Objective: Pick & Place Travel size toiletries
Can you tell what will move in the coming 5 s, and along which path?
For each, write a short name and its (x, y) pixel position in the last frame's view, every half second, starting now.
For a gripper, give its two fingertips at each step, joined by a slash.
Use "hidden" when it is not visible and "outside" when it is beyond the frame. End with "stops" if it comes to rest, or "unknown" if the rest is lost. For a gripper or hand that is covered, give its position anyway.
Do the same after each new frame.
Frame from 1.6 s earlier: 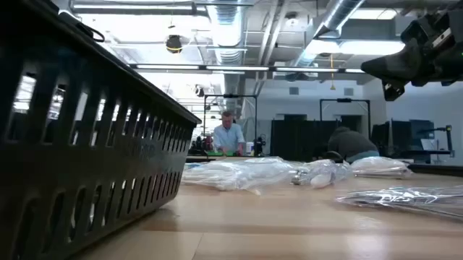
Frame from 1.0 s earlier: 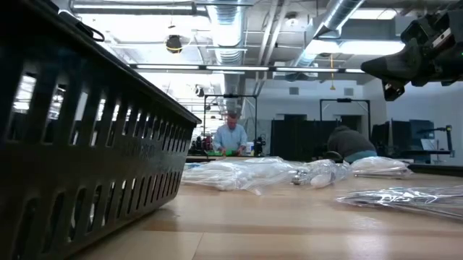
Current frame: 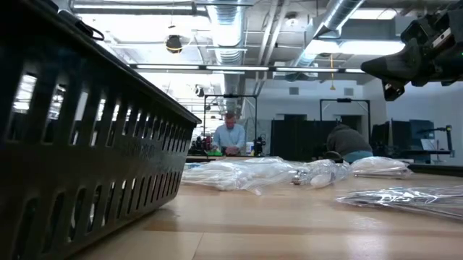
robot's left gripper: (127, 81)/(126, 80) (127, 79)/(127, 79) (127, 77)/(127, 77) (127, 77)/(127, 77) outside outside outside outside outside outside outside
robot's right gripper: (360, 69)/(360, 69) (360, 69)/(360, 69) (360, 69)/(360, 69) (360, 69)/(360, 69) (360, 69)/(360, 69) (366, 71)/(366, 71) (365, 44)/(365, 44) outside (366, 22)/(366, 22) (372, 13)/(372, 13) (359, 10)/(359, 10)

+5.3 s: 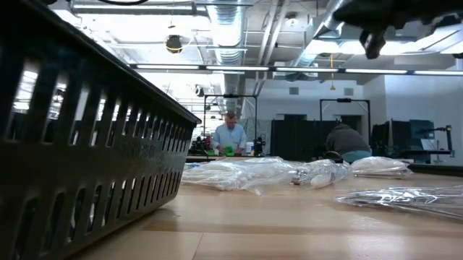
white vanity pack in clear bag: (302, 166) (302, 166) (302, 166) (302, 166) (302, 166) (302, 166) (302, 160) (287, 127) (272, 4) (233, 1) hidden
robot's left gripper: outside outside outside outside outside outside outside outside outside outside (195, 3)/outside
robot's right gripper: (332, 19)/(332, 19) (325, 91)/(325, 91) (308, 87)/(308, 87) (325, 122)/(325, 122) (315, 128)/(322, 132) (311, 153)/(328, 159) (317, 166)/(326, 168) (296, 120)/(297, 121) (282, 6)/(283, 8) outside outside

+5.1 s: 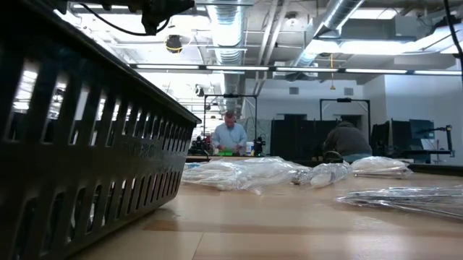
white vanity pack in clear bag: hidden hidden hidden (166, 5) (172, 8) (174, 6) (183, 10) (194, 16) (207, 24) (215, 26) (209, 24)
robot's left gripper: (195, 2)/outside outside outside outside outside outside outside (154, 3)/outside outside outside outside

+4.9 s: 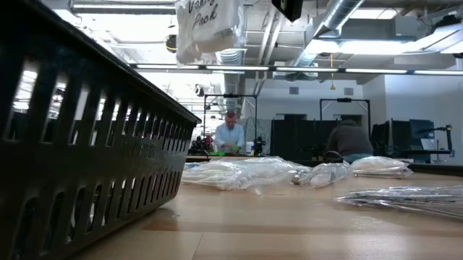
white vanity pack in clear bag: (210, 23) (205, 28) (202, 30) hidden hidden (24, 90) (22, 94) (22, 95) (24, 96) stops
robot's left gripper: outside (211, 2)/outside outside outside outside outside outside outside (3, 66)/outside (94, 5)/outside (178, 77)/(180, 75)

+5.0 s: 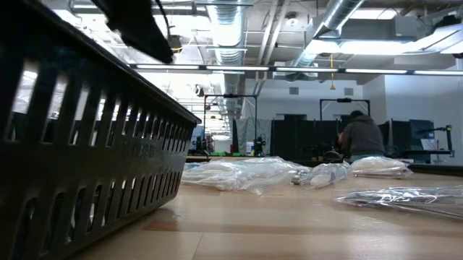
bagged blue and white toiletry: (201, 166) (201, 166) (201, 166) (203, 166) (205, 157) (210, 129) hidden hidden hidden hidden hidden
robot's left gripper: (177, 70)/(178, 66) (191, 132)/(197, 133) (193, 143)/(198, 144) (194, 169)/(200, 171) (196, 166)/(196, 166) (204, 65)/(204, 64) outside outside outside outside outside

